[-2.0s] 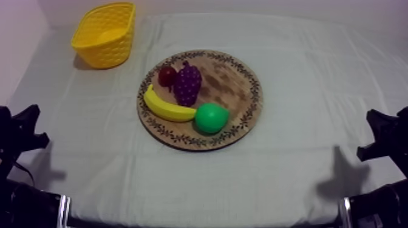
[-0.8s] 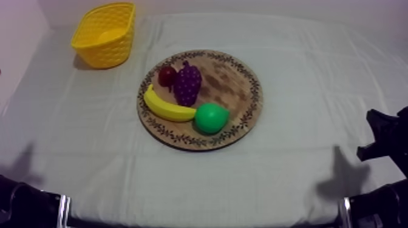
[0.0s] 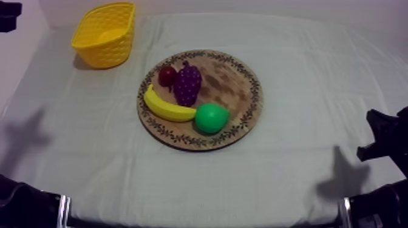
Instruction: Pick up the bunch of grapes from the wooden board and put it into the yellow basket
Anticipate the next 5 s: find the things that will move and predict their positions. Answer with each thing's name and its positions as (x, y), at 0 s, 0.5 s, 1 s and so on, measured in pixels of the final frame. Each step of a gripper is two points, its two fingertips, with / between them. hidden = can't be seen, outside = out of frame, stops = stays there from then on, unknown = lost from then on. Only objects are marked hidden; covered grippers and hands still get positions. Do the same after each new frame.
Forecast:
robot's left gripper: (20, 12)/(20, 12) (57, 8)/(57, 8) (101, 22)/(101, 22) (139, 43)/(139, 43) (155, 52)/(155, 52) (170, 52)/(172, 52) (177, 50)/(183, 50) (166, 50)/(196, 52) (164, 55)/(200, 58) (168, 70)/(205, 71) (172, 80)/(207, 81)

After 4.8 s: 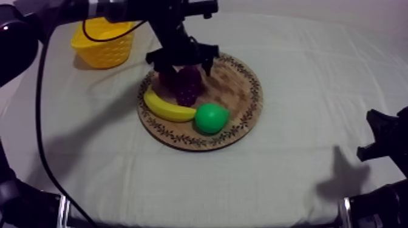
purple grape bunch: (187, 84) (187, 84) (187, 84) (187, 84) (185, 83) (179, 77) (160, 64) (134, 26) (103, 9) (86, 15) (93, 21)
robot's left gripper: (172, 76)/(208, 78) (172, 83)/(206, 84) (173, 85)/(207, 86) (173, 87)/(199, 87) (177, 82)/(203, 83) (173, 67)/(202, 73) (158, 52)/(186, 62) (132, 13)/(161, 14) (94, 4)/outside (79, 10)/(103, 5) (91, 23)/(113, 18)

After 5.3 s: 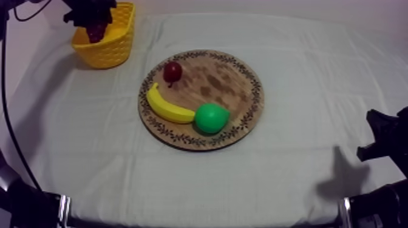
purple grape bunch: (97, 25) (116, 31) (110, 40) stops
robot's left gripper: (93, 27)/(115, 22) (91, 27)/(120, 21) (89, 26)/(115, 20) (72, 22)/(92, 17) (58, 17)/(77, 13) (46, 47)/(59, 45) (35, 93)/(43, 92) (38, 121)/(43, 121) (33, 114)/(33, 114) stops

